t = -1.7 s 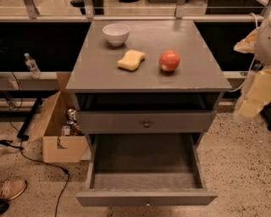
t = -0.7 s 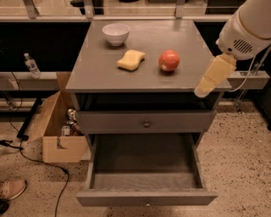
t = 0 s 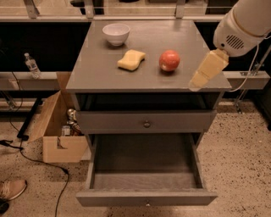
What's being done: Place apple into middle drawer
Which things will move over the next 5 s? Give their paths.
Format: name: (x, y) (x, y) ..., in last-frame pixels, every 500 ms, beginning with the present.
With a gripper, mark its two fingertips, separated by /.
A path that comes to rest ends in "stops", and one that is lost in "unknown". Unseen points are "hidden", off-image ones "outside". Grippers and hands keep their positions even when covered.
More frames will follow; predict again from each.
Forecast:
red apple: (169, 61) (169, 61) (169, 61) (169, 61) (169, 61) (169, 61) (169, 61) (169, 60) (169, 60) (170, 59) (178, 60)
robot gripper with yellow fingers: (193, 88)/(215, 40) (182, 81)/(206, 40) (171, 75)/(197, 39) (163, 71)/(191, 40) (162, 72)/(188, 42) (160, 72)/(185, 43) (158, 69)/(176, 47) (157, 65)/(168, 52) (160, 63)/(163, 54) (161, 62)/(165, 52) (169, 63)/(173, 52)

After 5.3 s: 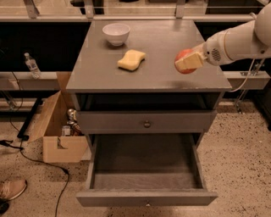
red apple: (186, 61) (187, 64) (191, 72) (183, 93) (174, 114) (166, 133) (158, 146) (158, 148) (158, 153) (158, 159) (158, 164)
robot gripper with yellow fingers: (177, 65)/(180, 53) (177, 69)/(181, 56) (181, 78)/(185, 64) (173, 99)/(177, 85) (165, 120)/(169, 106) (157, 138)/(162, 125) (151, 152)/(155, 139) (151, 154)/(155, 141) (151, 159)/(155, 146) (151, 165)/(155, 153) (152, 169)/(155, 157)

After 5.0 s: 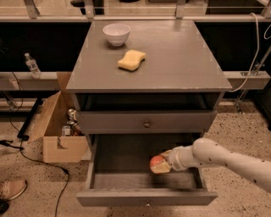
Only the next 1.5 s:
red apple: (158, 164) (158, 165) (159, 171) (161, 177)
robot gripper with yellow fingers: (152, 169)/(155, 157) (151, 170)/(155, 159) (156, 173)/(165, 155) (161, 175)/(176, 150)

